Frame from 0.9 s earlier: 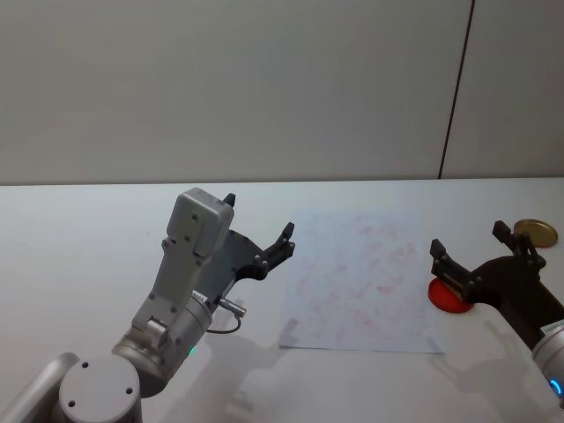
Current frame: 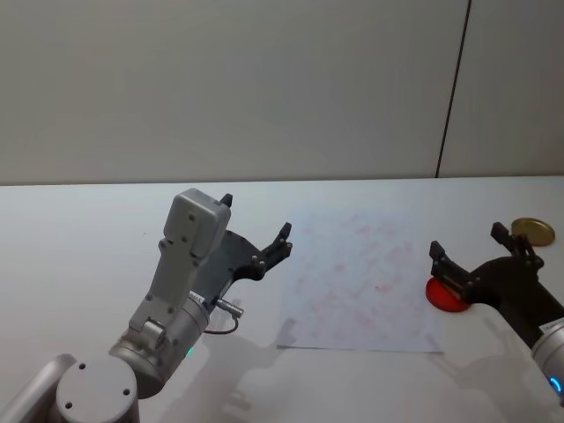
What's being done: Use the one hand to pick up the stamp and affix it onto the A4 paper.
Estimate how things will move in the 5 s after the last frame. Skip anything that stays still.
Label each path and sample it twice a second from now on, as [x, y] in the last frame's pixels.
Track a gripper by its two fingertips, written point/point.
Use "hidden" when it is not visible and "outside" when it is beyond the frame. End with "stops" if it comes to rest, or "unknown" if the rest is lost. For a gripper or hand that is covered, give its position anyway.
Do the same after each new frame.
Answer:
wooden block stamp: [458, 280] [458, 280] [458, 280] [458, 280] [458, 280] [457, 281] [457, 276] [430, 259] [383, 276] [368, 294] [369, 305]
right gripper: [434, 243]/[496, 225] [450, 256]/[508, 240] [458, 268]/[511, 253] [451, 280]/[501, 264] [447, 289]/[486, 273] [453, 288]/[474, 280] [457, 281]/[473, 276] [431, 265]/[448, 258] [385, 284]/[401, 274] [370, 301]/[385, 292] [371, 311]/[385, 301]

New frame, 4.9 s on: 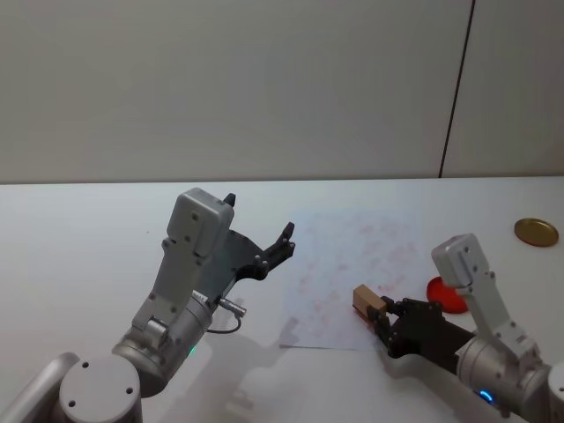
wooden block stamp: [369, 304] [368, 308] [387, 285] [406, 262] [423, 251] [436, 258] [449, 265] [455, 272] [458, 275] stops
right gripper: [371, 310]/[385, 300] [369, 315]/[384, 305] [388, 292]/[404, 283] [407, 270]/[424, 262] [424, 259]/[440, 251] [437, 265]/[453, 258] [450, 272]/[466, 265] [454, 278]/[471, 271] [450, 287]/[479, 272] [445, 272]/[490, 251] [444, 253]/[497, 231]

